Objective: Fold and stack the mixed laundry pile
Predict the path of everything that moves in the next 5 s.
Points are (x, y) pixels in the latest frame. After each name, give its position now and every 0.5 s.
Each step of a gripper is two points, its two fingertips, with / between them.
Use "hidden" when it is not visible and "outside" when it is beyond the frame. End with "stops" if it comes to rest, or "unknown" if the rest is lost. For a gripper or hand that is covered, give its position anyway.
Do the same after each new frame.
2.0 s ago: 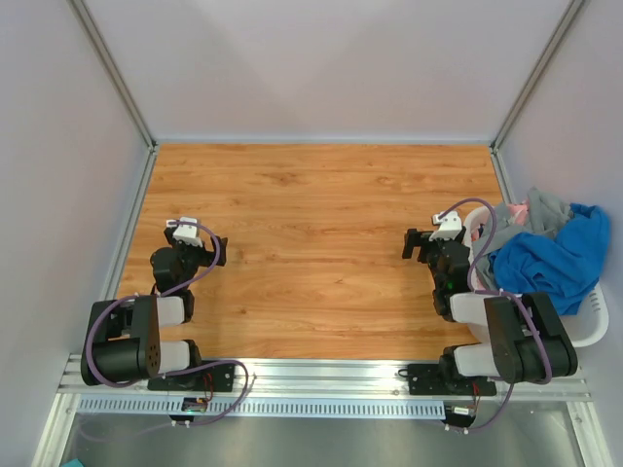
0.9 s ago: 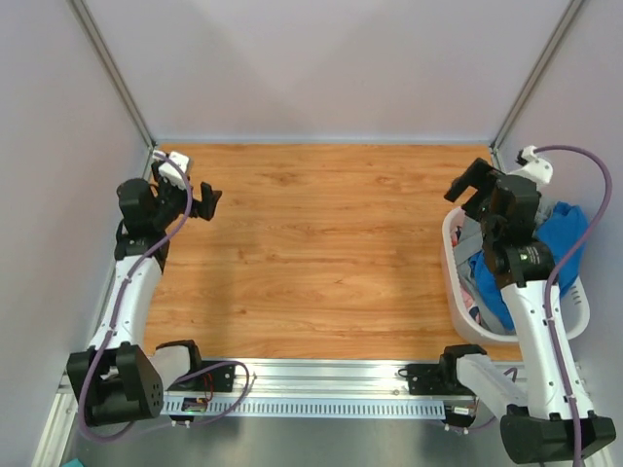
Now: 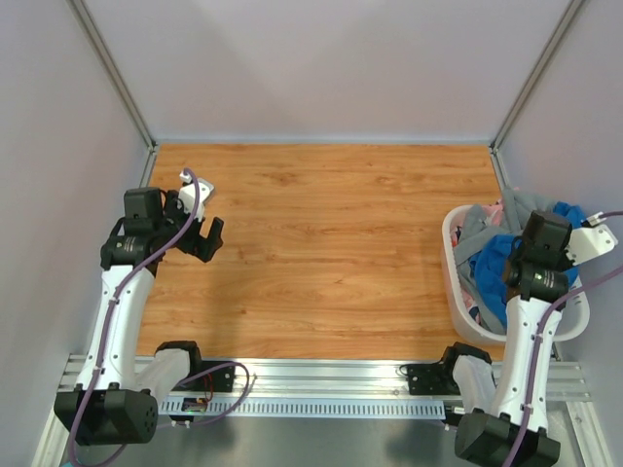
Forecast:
blue t-shirt: (524, 262) (524, 265) (521, 251) (508, 233) (393, 249) (286, 265) (290, 265) stops
grey garment: (503, 249) (503, 249) (503, 255) (504, 262) (508, 259) (512, 256) stops
robot's left gripper: (195, 225)/(222, 242) (194, 224)/(222, 242) (195, 226)/(222, 245) (199, 224)/(225, 243) (196, 214)/(223, 234) (194, 231)/(219, 248) (223, 293)/(236, 315) (234, 305)/(234, 305) (189, 221)/(189, 221) (183, 249)/(183, 249) (199, 202)/(223, 219)
robot's right gripper: (542, 259)/(542, 259) (517, 236)/(541, 268) (531, 252)/(531, 253) (501, 155)/(501, 155) (314, 152)/(314, 152) (342, 268)/(369, 271) (332, 303)/(353, 301) (336, 319)/(336, 319) (360, 247)/(360, 247) (364, 262)/(364, 262) (344, 189)/(367, 192)

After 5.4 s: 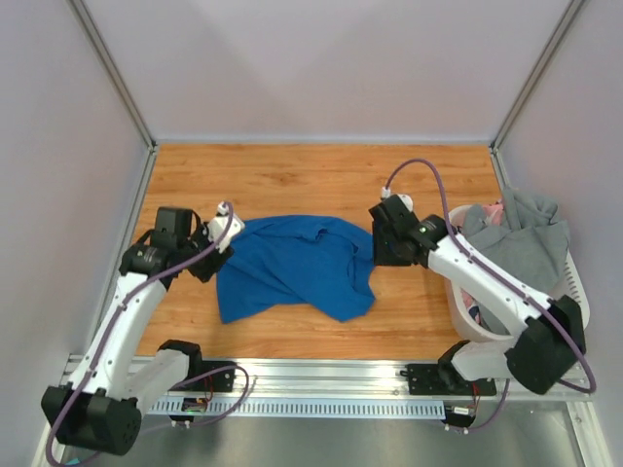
blue t-shirt: (294, 264) (294, 264) (295, 263) (295, 262) (295, 263) (298, 271) (309, 295) (312, 283) (300, 197) (308, 242) (311, 261)
robot's left gripper: (212, 257)/(222, 269) (220, 302)/(227, 319) (230, 299)/(230, 299) (208, 281)/(208, 281) (210, 290)/(210, 290) (208, 291)/(208, 291) (178, 263)/(178, 263) (191, 260)/(191, 260) (178, 208)/(178, 208) (210, 295)/(210, 295) (214, 297)/(214, 297)
robot's right gripper: (377, 261)/(390, 262) (371, 314)/(385, 316) (366, 307)/(367, 307) (386, 273)/(388, 274) (355, 309)/(372, 312) (355, 305)/(355, 305) (407, 255)/(407, 255) (407, 237)/(407, 237) (410, 188)/(410, 188) (399, 256)/(401, 257) (371, 258)/(385, 260)

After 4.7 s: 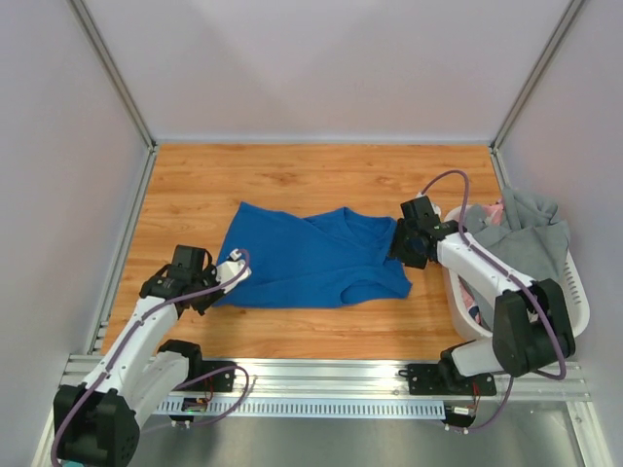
blue t-shirt: (311, 261) (311, 261) (310, 261) (310, 266) (311, 274) (310, 275) (310, 275) (310, 275) (313, 269) (320, 256) (320, 255)
robot's left gripper: (213, 299)/(213, 299) (215, 298)/(215, 298) (214, 299)/(214, 299) (213, 299)/(213, 299) (214, 307)/(215, 308) (216, 262)/(225, 281) (224, 211)/(239, 220) (232, 218)/(244, 223) (240, 219)/(240, 219) (225, 209)/(225, 209) (235, 203)/(248, 208)
robot's right gripper: (389, 257)/(405, 263) (352, 275)/(364, 277) (337, 292)/(339, 293) (339, 314)/(339, 314) (350, 333)/(367, 335) (396, 263)/(407, 267) (388, 228)/(400, 232) (396, 235)/(400, 236) (399, 214)/(399, 214) (395, 190)/(397, 191) (393, 207)/(410, 210)

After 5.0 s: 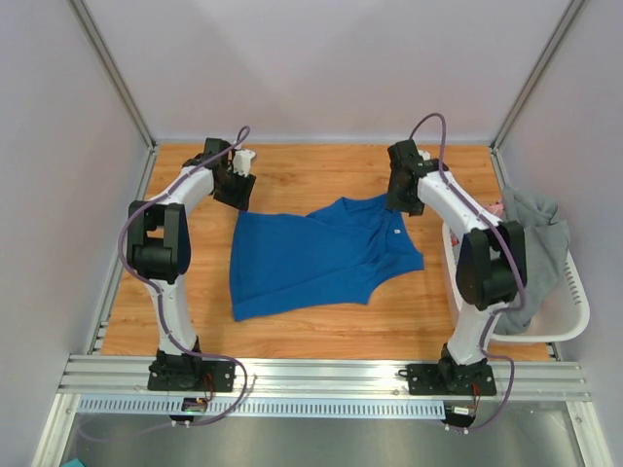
robot's left gripper: (235, 204)/(248, 209) (242, 214)/(245, 215) (238, 212)/(238, 212) (228, 203)/(228, 203) (230, 202)/(230, 202) (231, 202)/(231, 202) (223, 194)/(237, 201) (227, 250)/(234, 265) (225, 295)/(228, 308) (227, 298)/(227, 298) (230, 278)/(230, 278)
robot's right gripper: (395, 211)/(411, 214) (403, 251)/(418, 254) (408, 257)/(408, 257) (413, 272)/(413, 272) (400, 275)/(413, 279) (388, 274)/(390, 274) (388, 270)/(400, 273) (363, 290)/(378, 288) (344, 314)/(360, 315) (354, 310)/(354, 310) (358, 286)/(358, 286)

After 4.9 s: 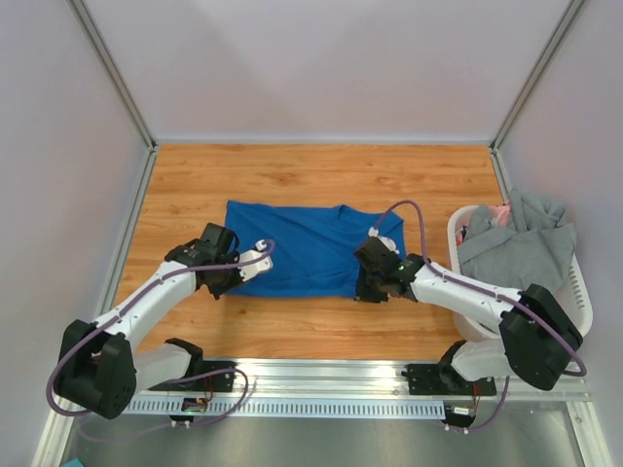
robot's left gripper: (229, 288)/(229, 288) (230, 260)/(230, 260) (228, 255)/(228, 255) (228, 249)/(230, 252) (217, 245)/(227, 253) (222, 264)/(232, 271) (228, 266)/(228, 266) (224, 277)/(224, 277) (216, 282)/(216, 282) (215, 278)/(219, 281) (202, 232)/(215, 241)
robot's right gripper: (357, 298)/(357, 298) (358, 267)/(358, 267) (358, 257)/(358, 257) (352, 249)/(360, 250) (389, 250)/(402, 252) (408, 283)/(420, 286) (407, 284)/(408, 285) (412, 286)/(412, 286) (407, 284)/(407, 284) (401, 273)/(410, 277) (393, 218)/(409, 224)

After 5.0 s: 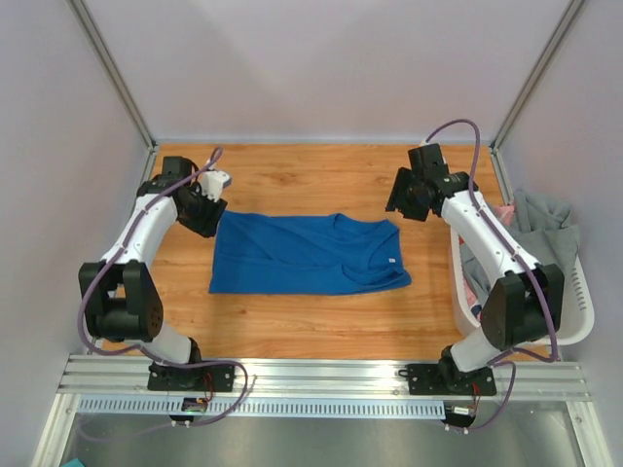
robot's left gripper: (202, 226)/(216, 234) (212, 216)/(225, 219) (218, 218)/(229, 220) (221, 215)/(230, 216) (224, 212)/(232, 213) (230, 215)/(230, 215) (225, 217)/(226, 217) (227, 210)/(235, 210) (230, 210)/(236, 211) (237, 215)/(237, 215) (225, 234)/(225, 234)
robot's right gripper: (388, 210)/(404, 216) (335, 210)/(346, 214) (328, 215)/(336, 218) (332, 216)/(332, 216) (334, 208)/(334, 208) (335, 210)/(335, 210) (338, 217)/(338, 217) (336, 220)/(336, 220) (335, 218)/(335, 218) (336, 219)/(336, 219) (339, 239)/(339, 239)

